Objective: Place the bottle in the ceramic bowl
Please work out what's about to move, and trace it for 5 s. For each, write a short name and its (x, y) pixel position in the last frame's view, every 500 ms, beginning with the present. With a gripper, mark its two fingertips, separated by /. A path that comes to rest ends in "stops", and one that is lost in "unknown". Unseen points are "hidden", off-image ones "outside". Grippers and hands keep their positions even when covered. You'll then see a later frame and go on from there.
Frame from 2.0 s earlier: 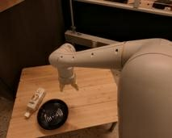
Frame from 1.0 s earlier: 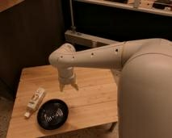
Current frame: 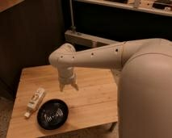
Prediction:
robot's right gripper: (61, 90)/(77, 88) (62, 85)/(78, 84) (66, 74)/(81, 75) (69, 72)/(82, 80) (68, 72)/(81, 80) (67, 72)/(80, 80) (57, 68)/(70, 76) (47, 68)/(61, 76) (37, 72)/(51, 80) (32, 76)/(47, 82) (30, 82)/(46, 87)

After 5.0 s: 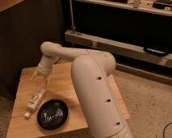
robot's right gripper: (30, 82)/(46, 87) (27, 89)/(42, 93) (27, 93)/(43, 96) (30, 95)/(46, 97) (30, 95)/(45, 98) (28, 95)/(43, 98) (32, 96)/(38, 96) (34, 94)/(35, 94) (35, 94)/(37, 94) (30, 94)/(42, 95) (27, 92)/(45, 94)

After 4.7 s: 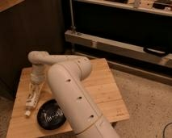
small white bottle: (33, 100) (32, 100) (32, 100) (32, 100) (32, 100) (32, 100) (31, 100) (31, 100) (30, 100) (32, 96) (42, 93)
robot's right gripper: (28, 93)/(44, 95) (27, 93)/(46, 95) (28, 93)/(46, 95) (25, 92)/(44, 94) (22, 93)/(40, 95) (21, 95)/(40, 98) (23, 96)/(40, 98) (30, 96)/(35, 97) (33, 96)/(34, 97) (35, 93)/(36, 93) (47, 88)/(48, 88)

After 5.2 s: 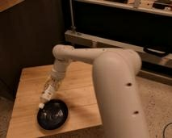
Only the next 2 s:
small white bottle: (48, 93) (53, 99) (53, 104) (53, 108) (53, 109)
robot's right gripper: (53, 88)/(54, 89) (59, 93)/(60, 93) (52, 95)/(61, 97) (47, 99)/(66, 102) (48, 100)/(67, 103)

